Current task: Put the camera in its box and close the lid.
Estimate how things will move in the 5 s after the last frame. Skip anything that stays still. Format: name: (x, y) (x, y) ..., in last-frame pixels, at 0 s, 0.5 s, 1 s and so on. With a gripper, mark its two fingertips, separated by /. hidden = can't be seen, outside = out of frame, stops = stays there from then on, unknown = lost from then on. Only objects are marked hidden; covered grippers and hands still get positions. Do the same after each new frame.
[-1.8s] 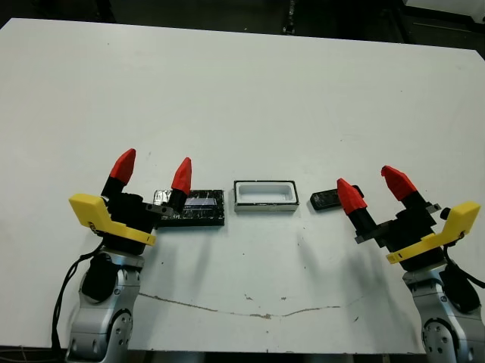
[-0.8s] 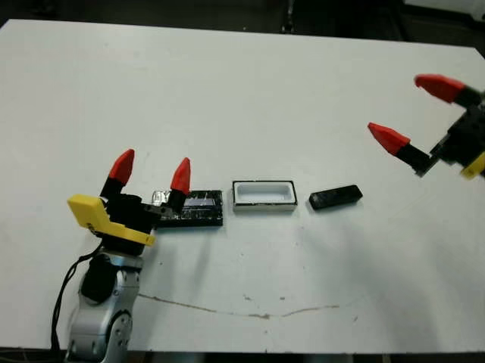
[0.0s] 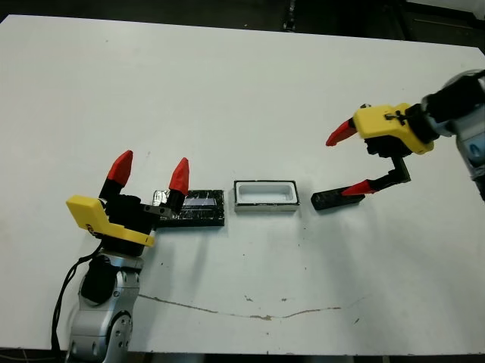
small black camera: (337, 197) (337, 197) (337, 197) (337, 197) (335, 180) (329, 133) (286, 121) (265, 147) (265, 167) (266, 179) (268, 185)
right gripper: (341, 194)/(326, 144) (337, 207)/(319, 161) (332, 218)/(314, 178) (327, 218)/(314, 190) (322, 191)/(317, 173) (312, 139)/(313, 120) (270, 124)/(274, 101) (248, 150)/(252, 129) (248, 171)/(251, 151) (249, 183)/(252, 163) (252, 190)/(254, 170)

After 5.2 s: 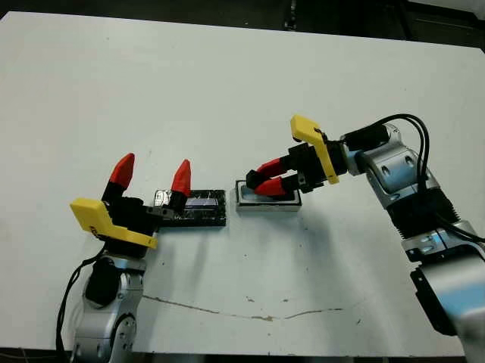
left gripper: (133, 154)/(187, 160) (133, 154)/(186, 160) (134, 154)/(189, 160) (144, 130)/(188, 162) (153, 107)/(187, 165) (169, 128)/(186, 188) (185, 160)/(185, 216) (188, 174)/(182, 228) (184, 179)/(180, 226) (182, 187)/(181, 224) (182, 189)/(183, 221)
right gripper: (254, 191)/(255, 172) (262, 198)/(261, 181) (274, 196)/(270, 160) (311, 193)/(318, 171) (348, 190)/(367, 182) (361, 188)/(376, 184) (368, 186)/(375, 184) stops

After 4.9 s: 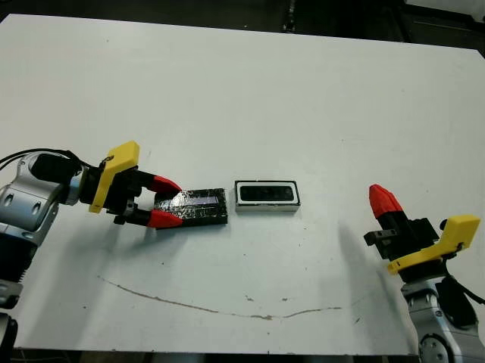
black box lid: (191, 208) (194, 205) (206, 178) (222, 181) (232, 183) (239, 186) (255, 191) (266, 191) (270, 191) (266, 190) (265, 189)
left gripper: (182, 190)/(183, 222) (184, 188)/(186, 220) (193, 163)/(197, 193) (209, 166)/(213, 193) (221, 168)/(224, 196) (228, 171)/(231, 199) (243, 175)/(246, 204) (255, 175)/(259, 206) (259, 175)/(264, 206) (255, 173)/(260, 205) (245, 171)/(250, 201)

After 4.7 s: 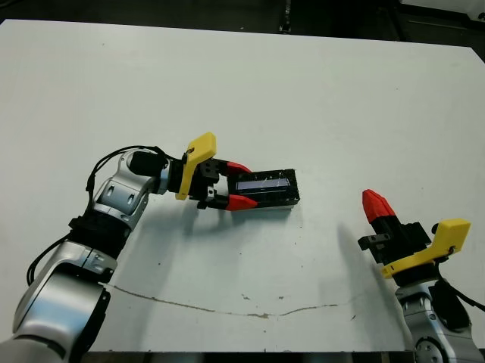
left gripper: (252, 172)/(258, 204) (240, 171)/(245, 199) (227, 169)/(232, 193) (210, 154)/(220, 176) (175, 90)/(211, 113) (243, 112)/(264, 127) (272, 143)/(282, 150) (282, 164)/(286, 167) (284, 165)/(288, 168) (266, 157)/(269, 160) (186, 125)/(190, 127)

